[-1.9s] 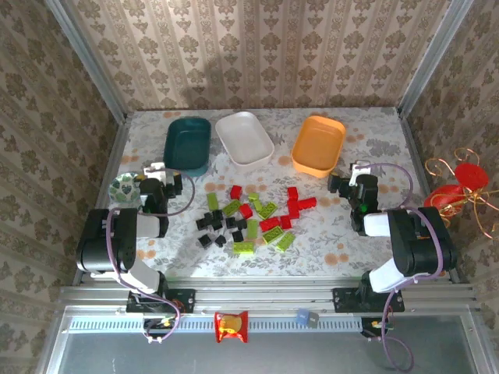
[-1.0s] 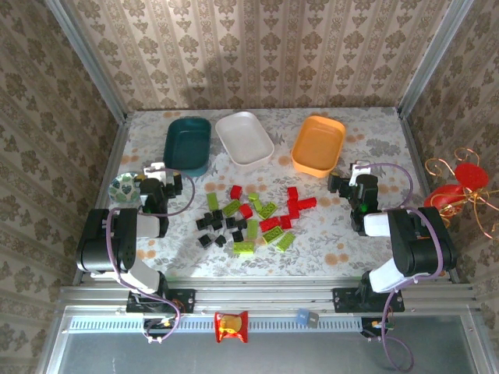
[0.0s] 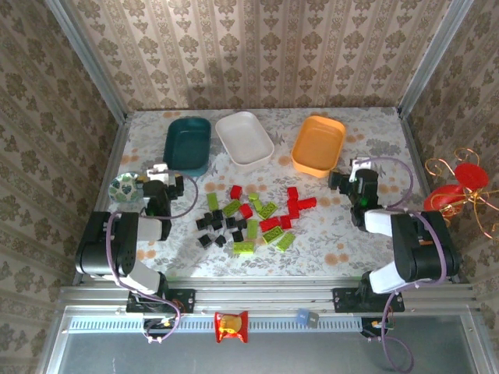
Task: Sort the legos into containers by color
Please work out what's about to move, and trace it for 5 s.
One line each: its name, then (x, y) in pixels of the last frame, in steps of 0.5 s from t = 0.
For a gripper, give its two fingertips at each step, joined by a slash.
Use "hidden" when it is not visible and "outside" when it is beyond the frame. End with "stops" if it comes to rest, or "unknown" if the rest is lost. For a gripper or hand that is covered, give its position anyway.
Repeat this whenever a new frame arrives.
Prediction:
white container: (245, 141) (245, 141) (245, 141) (245, 141) (245, 141) (245, 141) (245, 141) (245, 141) (245, 142) (249, 145) (252, 148)
robot's left gripper: (146, 176)/(174, 174) (132, 162)/(161, 150) (149, 171)/(170, 156) (196, 179)/(219, 174) (199, 180)/(220, 174) (198, 182)/(219, 175) (188, 196)/(212, 189) (177, 199)/(202, 190) stops
robot's right gripper: (336, 171)/(363, 173) (346, 153)/(374, 164) (302, 175)/(329, 180) (285, 192)/(305, 192) (287, 190)/(299, 189) (289, 185)/(297, 184) (315, 139)/(322, 141) (316, 145)/(333, 149) (265, 136)/(285, 134) (267, 141)/(286, 137) (278, 159)/(296, 153)

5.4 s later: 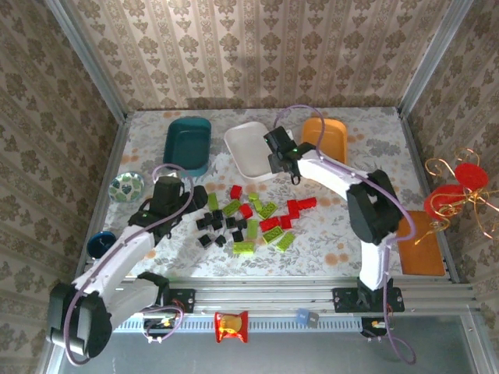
green lego brick: (212, 201) hidden hidden hidden hidden hidden hidden hidden (258, 161) stops
robot's left gripper: (179, 200)/(201, 192) (192, 207)/(212, 202) (201, 201)/(217, 198) (200, 201)/(216, 198) (201, 201)/(212, 200) (206, 199)/(213, 199) (239, 143)/(246, 143) (250, 151)/(260, 151) (236, 143)/(257, 143) (212, 185)/(238, 188) (197, 215)/(217, 214)
robot's right gripper: (279, 162)/(299, 157) (285, 173)/(305, 170) (290, 171)/(310, 169) (291, 172)/(313, 170) (291, 173)/(312, 171) (291, 173)/(312, 171) (295, 175)/(317, 175) (299, 180)/(321, 180) (299, 180)/(321, 180) (299, 188)/(327, 188) (295, 202)/(321, 201)

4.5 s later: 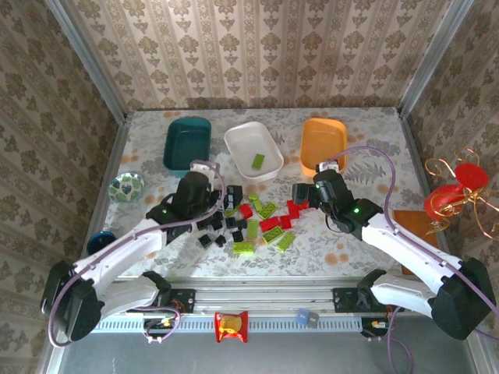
teal container: (187, 146) (187, 146) (187, 146) (187, 146) (187, 146) (187, 146) (187, 146) (189, 147) (197, 153) (203, 160) (203, 160)
black lego brick: (205, 241) (205, 241) (205, 241) hidden hidden hidden hidden hidden hidden (218, 172) (218, 172)
robot's left gripper: (212, 185)/(238, 187) (197, 215)/(218, 213) (192, 234)/(210, 230) (193, 242)/(211, 238) (201, 238)/(214, 236) (204, 233)/(210, 232) (186, 173)/(192, 171) (183, 151)/(189, 148) (201, 160)/(207, 159) (202, 173)/(218, 169) (207, 156)/(233, 152)
robot's right gripper: (299, 187)/(327, 188) (295, 202)/(321, 201) (294, 201)/(320, 201) (294, 201)/(320, 201) (294, 201)/(320, 201) (294, 201)/(320, 200) (294, 200)/(320, 199) (296, 198)/(322, 198) (296, 197)/(323, 197) (296, 198)/(323, 198) (300, 203)/(325, 207)

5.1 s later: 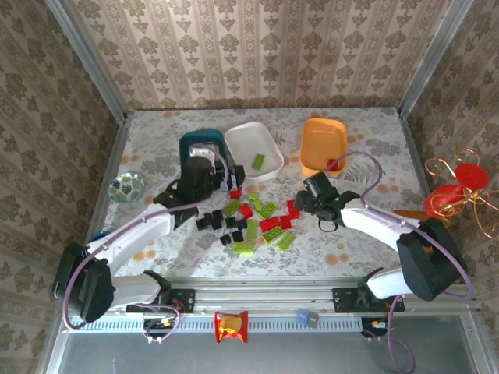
long red lego brick: hidden (307, 203) (307, 205) hidden hidden (319, 155) stops
black lego brick: (208, 218) (208, 218) (208, 218) (208, 218) (208, 218) (208, 218) hidden (208, 218) (208, 218) (211, 212) (212, 204)
robot's left gripper: (213, 169)/(239, 167) (205, 189)/(232, 190) (204, 190)/(231, 192) (201, 191)/(228, 192) (200, 194)/(227, 195) (199, 199)/(225, 199) (195, 216)/(221, 216) (185, 223)/(206, 219) (189, 225)/(206, 222) (195, 218)/(207, 215) (190, 220)/(207, 217)
robot's right gripper: (302, 202)/(327, 209) (303, 194)/(320, 208) (308, 199)/(314, 205) (318, 177)/(324, 180) (320, 140)/(327, 142) (305, 138)/(330, 142) (285, 180)/(310, 180) (288, 180)/(313, 180) stops

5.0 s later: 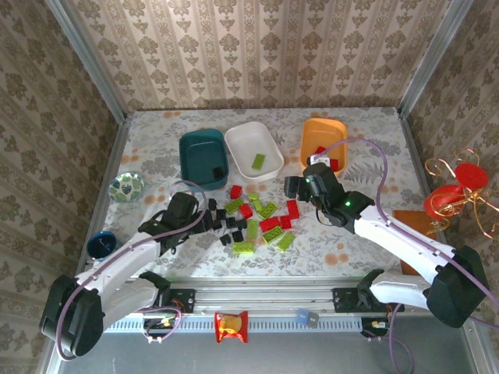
robot's left gripper: (190, 220)/(207, 217) (190, 229)/(205, 225) (180, 212)/(196, 205) (177, 205)/(193, 199) (177, 201)/(189, 197) (193, 193)/(200, 191) (200, 159)/(207, 157) (194, 154)/(218, 146) (204, 187)/(228, 184) (199, 197)/(224, 195) (198, 204)/(223, 202)
robot's right gripper: (291, 180)/(316, 181) (293, 181)/(318, 182) (293, 181)/(319, 182) (293, 181)/(319, 182) (294, 181)/(319, 181) (294, 181)/(320, 181) (291, 187)/(316, 187) (288, 203)/(306, 203) (288, 203)/(303, 203) (293, 202)/(301, 202) (318, 140)/(326, 142)

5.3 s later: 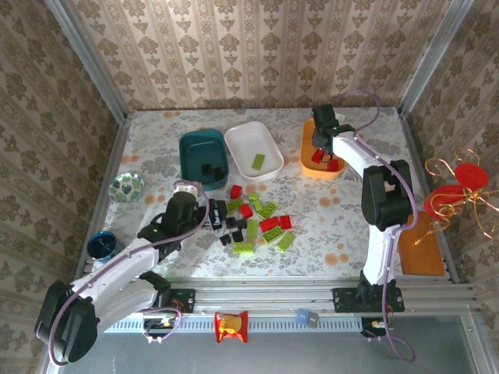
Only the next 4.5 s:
black lego brick: (212, 204) (212, 204) hidden hidden hidden hidden hidden hidden (191, 167) (191, 167)
robot's left gripper: (197, 207)/(222, 204) (198, 211)/(222, 208) (201, 205)/(220, 204) (204, 201)/(216, 201) (210, 202)/(214, 202) (195, 157)/(199, 157) (183, 156)/(202, 150) (199, 166)/(225, 164) (186, 190)/(212, 187) (186, 190)/(212, 187)
robot's right gripper: (322, 140)/(332, 143) (309, 136)/(330, 141) (289, 169)/(311, 170) (292, 170)/(314, 171) (292, 169)/(315, 170) (293, 173)/(315, 174) (284, 194)/(306, 194) (257, 200)/(272, 197) (252, 203)/(262, 199) (259, 204)/(263, 202)

